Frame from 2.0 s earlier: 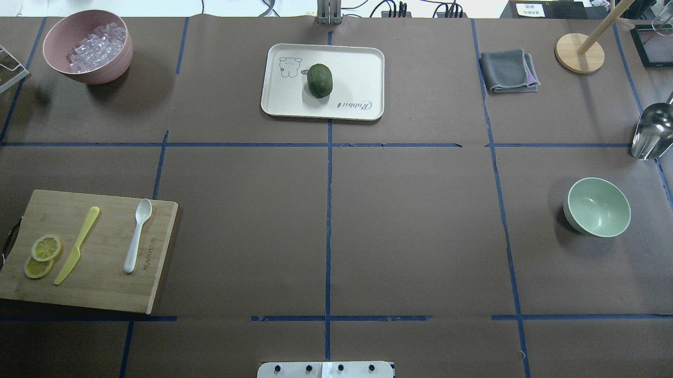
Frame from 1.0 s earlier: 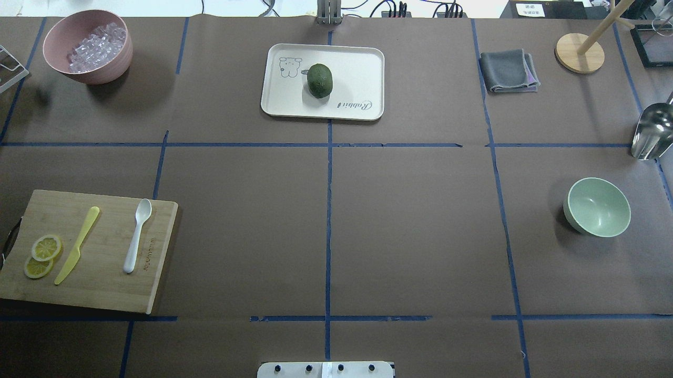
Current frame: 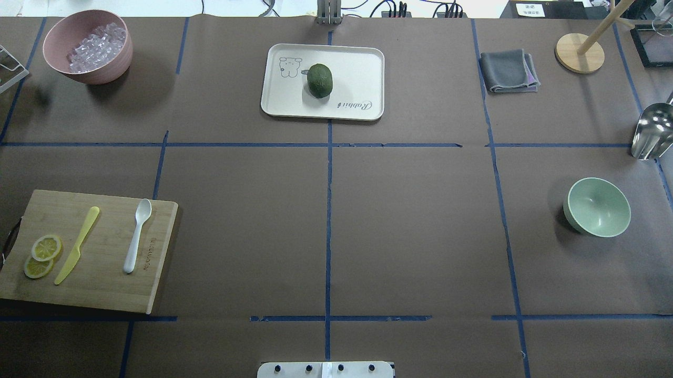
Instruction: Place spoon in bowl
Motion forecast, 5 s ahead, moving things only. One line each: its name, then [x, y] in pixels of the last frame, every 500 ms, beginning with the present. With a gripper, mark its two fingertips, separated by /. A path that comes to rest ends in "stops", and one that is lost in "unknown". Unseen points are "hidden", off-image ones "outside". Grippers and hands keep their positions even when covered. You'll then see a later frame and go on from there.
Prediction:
light green bowl: [597, 207] [597, 207] [597, 207] [594, 207] [544, 195] [444, 188] [357, 193] [335, 197] [323, 200] stops
robot's left gripper: outside outside outside outside outside outside outside/[18, 186] [35, 185]/[70, 198] [77, 205]/[113, 217] [107, 218]/[144, 230] [114, 221]/[149, 231]
robot's right gripper: outside [654, 189]/outside [617, 200]/[651, 197] [610, 205]/[628, 203] [580, 193]/[581, 193] [464, 191]/[466, 192] [369, 197]/[370, 198] [350, 202]/[352, 202] [353, 204]/[356, 205] [370, 186]/[392, 192] [430, 159]/[473, 174]

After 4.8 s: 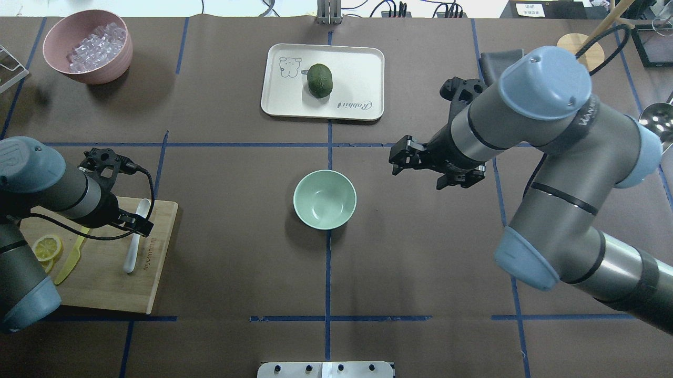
white plastic spoon: [137, 234] [137, 234] [137, 234] [137, 234] [137, 235] [176, 228] [225, 218] [299, 220] [324, 220] [327, 215] [325, 212]
robot's left gripper: [110, 221]/[147, 232] [118, 224]/[151, 233] [129, 231]/[145, 235] [129, 232]/[145, 236] [133, 234]/[145, 237] [144, 238]/[150, 240] [215, 219]/[221, 220] [295, 222]/[302, 223] [325, 220]/[332, 221] [326, 214]/[333, 215] [324, 212]/[330, 213]
robot's right gripper: [397, 170]/[436, 183] [464, 156]/[507, 170] [476, 158]/[519, 171] [478, 157]/[521, 171] [479, 158]/[522, 172] [481, 158]/[524, 171] [504, 151]/[547, 164] [520, 152]/[563, 163] stops

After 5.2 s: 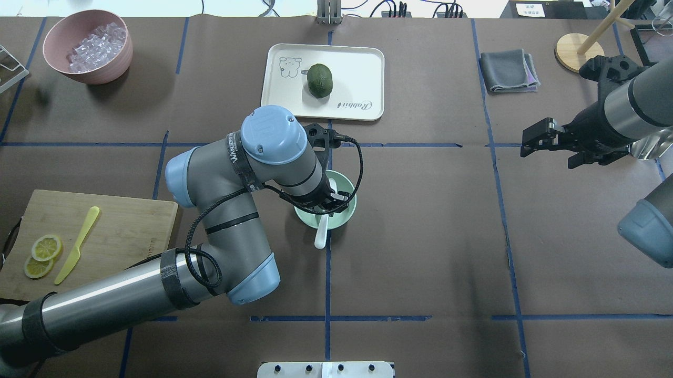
robot's left gripper: [320, 210]/[331, 212] [307, 195]/[336, 199] [250, 166]/[282, 169] [97, 128]/[128, 137] outside outside outside outside outside outside outside
robot's right gripper: [523, 153]/[566, 163] [526, 154]/[569, 164] [589, 157]/[634, 159] [668, 150]/outside outside outside outside outside outside outside outside

